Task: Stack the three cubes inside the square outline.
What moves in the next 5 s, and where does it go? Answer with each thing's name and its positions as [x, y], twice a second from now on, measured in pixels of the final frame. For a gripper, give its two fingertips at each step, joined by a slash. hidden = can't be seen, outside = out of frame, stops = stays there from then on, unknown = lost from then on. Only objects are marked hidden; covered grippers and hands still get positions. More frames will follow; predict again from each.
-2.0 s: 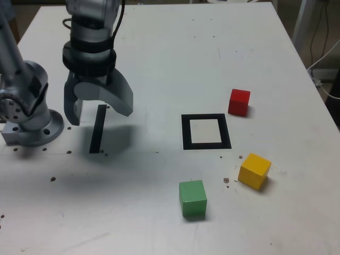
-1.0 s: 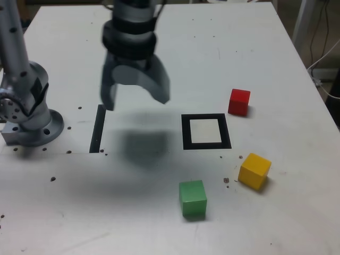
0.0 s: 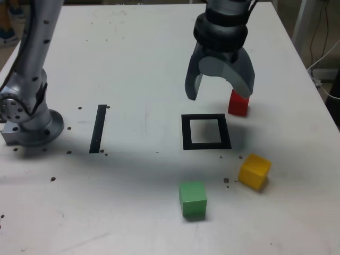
red cube: [239, 103] [239, 103] [239, 103] [236, 102] [221, 100] [211, 104] [207, 117] [207, 119] stops
gripper: [243, 105]/[198, 92] [254, 102]/[213, 89] [240, 108]/[223, 103] [234, 105]/[224, 102] [228, 101]/[218, 98] [210, 114]/[199, 112] [232, 125]/[197, 120] [238, 126]/[194, 120] [243, 98]/[195, 90] [280, 136]/[228, 116] [277, 180]/[231, 154]

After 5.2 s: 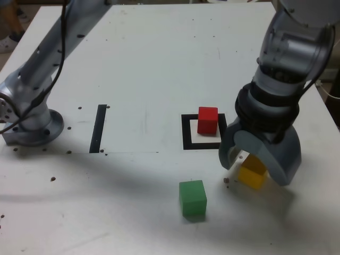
yellow cube: [254, 171] [254, 171] [249, 169] [229, 139] [208, 101] [208, 99] [210, 103] [210, 105] [210, 106] hidden hidden
gripper: [267, 182]/[238, 165] [252, 174]/[240, 168] [251, 176]/[239, 169] [239, 134]/[226, 129] [207, 103]/[195, 101] [212, 104]/[200, 103] [214, 107]/[202, 106] [246, 112]/[199, 107] [233, 96]/[184, 91] [218, 141]/[164, 135] [213, 200]/[160, 190]

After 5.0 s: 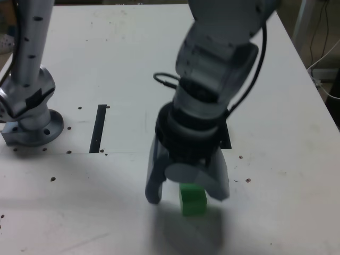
green cube: [193, 198] [193, 198] [186, 197] [175, 189] [169, 184] [169, 184] [170, 185] [172, 186] [173, 188] [173, 167] [182, 118]
gripper: [213, 200]/[160, 190] [186, 211]/[172, 208] [189, 211]/[174, 208] [177, 169]/[163, 166] [214, 154]/[161, 145] [211, 161]/[159, 153] [202, 176]/[150, 167] [177, 199]/[153, 194] [173, 200]/[161, 198] [170, 193]/[159, 191] [187, 125]/[175, 124]

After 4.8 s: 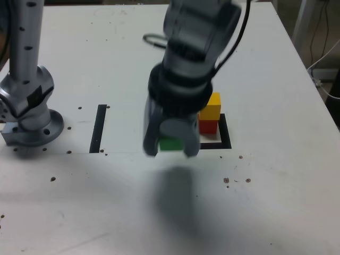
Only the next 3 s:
green cube: [172, 135] [197, 94] [203, 92] [209, 90] stops
gripper: [172, 148]/[160, 146] [198, 105]/[187, 103] [208, 102]/[196, 100] [211, 100]/[200, 99] [243, 107]/[197, 98] [242, 102]/[194, 93] [194, 70]/[144, 68]

